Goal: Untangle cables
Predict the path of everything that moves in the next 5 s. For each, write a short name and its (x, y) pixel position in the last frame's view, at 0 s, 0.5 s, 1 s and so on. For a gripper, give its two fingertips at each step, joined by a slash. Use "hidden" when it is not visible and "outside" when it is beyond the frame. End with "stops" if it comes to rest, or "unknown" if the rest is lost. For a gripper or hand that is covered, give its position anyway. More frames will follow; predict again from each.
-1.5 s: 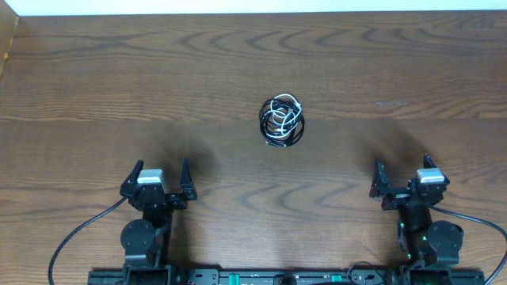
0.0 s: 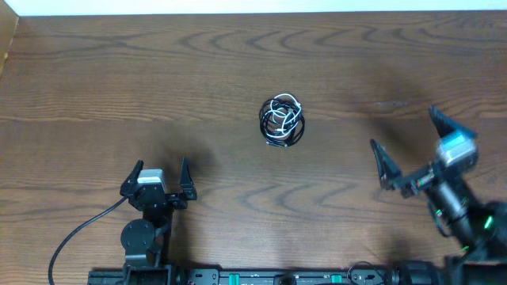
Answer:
white cable: (284, 116) (283, 116) (282, 116) (281, 116) (281, 116) (280, 116) (280, 116) (280, 119) (279, 129) (281, 118) (300, 101)
black cable: (281, 123) (281, 122) (281, 122) (280, 122) (280, 122) (280, 122) (280, 122) (280, 124) (276, 132) (273, 142) (280, 152)
black cable: (282, 123) (282, 123) (281, 123) (281, 123) (281, 123) (281, 123) (281, 123) (281, 125) (279, 134) (276, 144) (282, 155)
robot's left gripper: (143, 161)/(184, 160) (143, 161)/(184, 160) (147, 161)/(188, 160) (161, 144)/(202, 156) (200, 118)/(228, 119) (215, 136)/(237, 123) (225, 130)/(252, 125) (226, 130)/(256, 126) (227, 137)/(255, 120) (224, 139)/(252, 120) (223, 139)/(252, 120)
robot's right gripper: (372, 139)/(425, 111) (343, 127)/(368, 123) (309, 134)/(340, 142) (290, 130)/(327, 137) (287, 116)/(323, 122) (278, 106)/(299, 111) (280, 111)/(290, 114) (279, 119)/(279, 119) (273, 112)/(273, 112) (278, 78)/(278, 78) (317, 36)/(317, 36)

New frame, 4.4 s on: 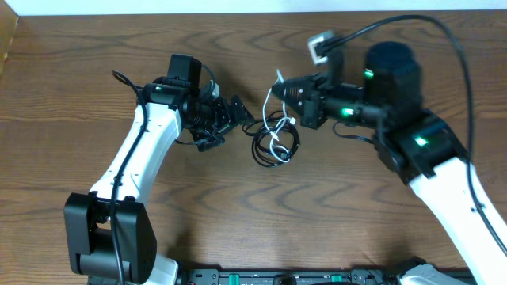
white cable: (277, 121) (298, 105) (308, 89) (311, 75) (316, 68) (326, 75) (323, 94) (329, 91) (336, 89) (337, 90) (339, 95)
black cable: (273, 139) (277, 155) (290, 138) (291, 110) (286, 99) (287, 104) (287, 111) stops
black cable: (275, 141) (280, 158) (292, 140) (298, 116) (301, 109) (304, 113) (306, 121) stops
robot's left gripper: (225, 139)/(253, 120) (223, 139)/(252, 120) (223, 139)/(252, 120) (221, 141)/(250, 123) (219, 141)/(248, 123) (222, 143)/(252, 127) (256, 143)/(278, 138) (276, 153)/(298, 152) (292, 150)/(318, 148) (302, 151)/(317, 150) (308, 153)/(310, 152)
robot's right gripper: (274, 87)/(274, 87) (312, 43)/(312, 43) (313, 22)/(313, 22) (336, 17)/(336, 17) outside (343, 14)/(343, 14) (323, 18)/(323, 18) (343, 10)/(343, 10) (360, 7)/(360, 7) (367, 10)/(367, 10) (372, 15)/(372, 15)

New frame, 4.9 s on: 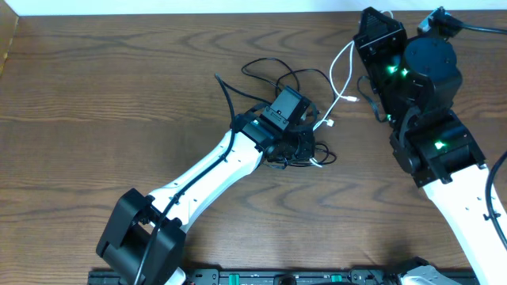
white cable: (337, 92) (345, 108) (308, 129) (290, 128) (299, 115) (298, 125) (297, 134) (293, 136) (293, 134) (288, 146) (268, 139)
black cable: (287, 110) (286, 109) (285, 119) (285, 126) stops
black cable: (306, 119) (304, 118) (302, 127) (301, 132) stops
robot's left gripper: (306, 153)/(312, 152) (308, 150)/(309, 150) (297, 117)/(299, 117) (298, 102)/(299, 102) (291, 101)/(293, 100) (295, 106)/(296, 106) (297, 109)/(298, 109) (244, 115)/(250, 111) (226, 119)/(245, 110) (242, 122)/(260, 122) (254, 124)/(271, 129)
robot's right gripper: (369, 12)/(369, 12) (403, 50)/(403, 50) (414, 66)/(426, 88) (342, 79)/(375, 95) (304, 109)/(336, 104) (275, 109)/(306, 92) (285, 97)/(289, 95) (286, 103)/(286, 103) (275, 108)/(275, 108) (270, 104)/(270, 104) (265, 97)/(265, 97)

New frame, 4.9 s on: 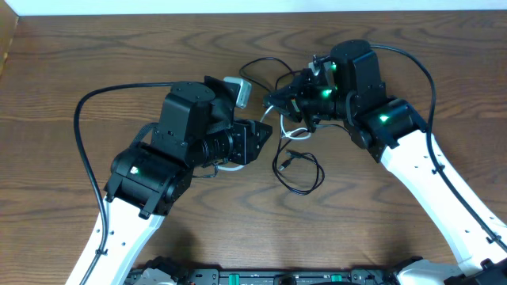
white cable: (268, 138) (271, 144) (264, 143) (257, 141) (263, 143) (258, 143) (269, 150) (232, 143) (223, 109) (190, 62) (168, 38)
robot's left gripper: (253, 125)/(271, 130) (257, 119)/(272, 124) (258, 120)/(270, 124) (249, 113)/(262, 117) (249, 110)/(262, 116) (253, 112)/(264, 117) (259, 114)/(261, 115) (239, 88)/(241, 89) (198, 51)/(199, 51) outside outside
robot's right gripper: (265, 97)/(265, 97) (256, 101)/(256, 101) (253, 101)/(253, 101) (252, 103)/(252, 103) (254, 102)/(254, 102) (252, 103)/(252, 103) (252, 103)/(252, 103) (246, 83)/(267, 105) (274, 96)/(300, 105) (288, 110)/(320, 118) (290, 112)/(328, 116)

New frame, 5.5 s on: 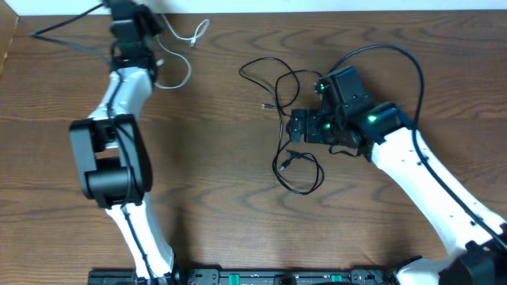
white cable: (176, 49) (166, 47) (156, 45) (146, 44) (143, 42) (136, 40) (133, 43) stops
robot's left gripper: (126, 11)/(132, 8) (75, 67)/(104, 50) (147, 65)/(170, 54) (167, 61)/(196, 62) (168, 71)/(185, 72) (151, 49)/(152, 49) (133, 58)/(166, 59) (171, 36)/(207, 35) (247, 102)/(282, 100) (260, 115)/(290, 111) (268, 109)/(284, 107)
robot's right gripper: (289, 128)/(326, 132) (286, 137)/(322, 141) (286, 137)/(321, 142) (285, 139)/(321, 143) (285, 139)/(320, 143) (285, 141)/(321, 146) (285, 142)/(320, 147) (312, 144)/(348, 152) (386, 129)/(417, 153) (390, 129)/(421, 154) (390, 129)/(421, 154)

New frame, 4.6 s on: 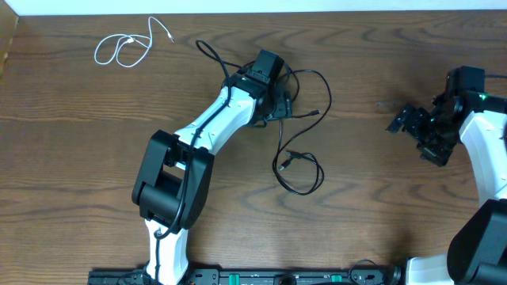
black cable: (285, 126) (285, 126) (285, 126) (285, 127) (290, 123) (278, 103) (268, 90) (262, 103) (256, 116) (218, 104) (173, 86)
black cable: (301, 132) (301, 132) (301, 132) (301, 132) (303, 130) (287, 110) (274, 95) (272, 100) (270, 106) hidden hidden
robot's left gripper: (263, 113)/(287, 110) (269, 109)/(284, 107) (274, 108)/(282, 106) (278, 107)/(279, 107) (288, 79)/(290, 79) (280, 29)/(281, 30) outside outside (302, 14)/(304, 14) (261, 69)/(263, 69) (165, 1)/(167, 0)

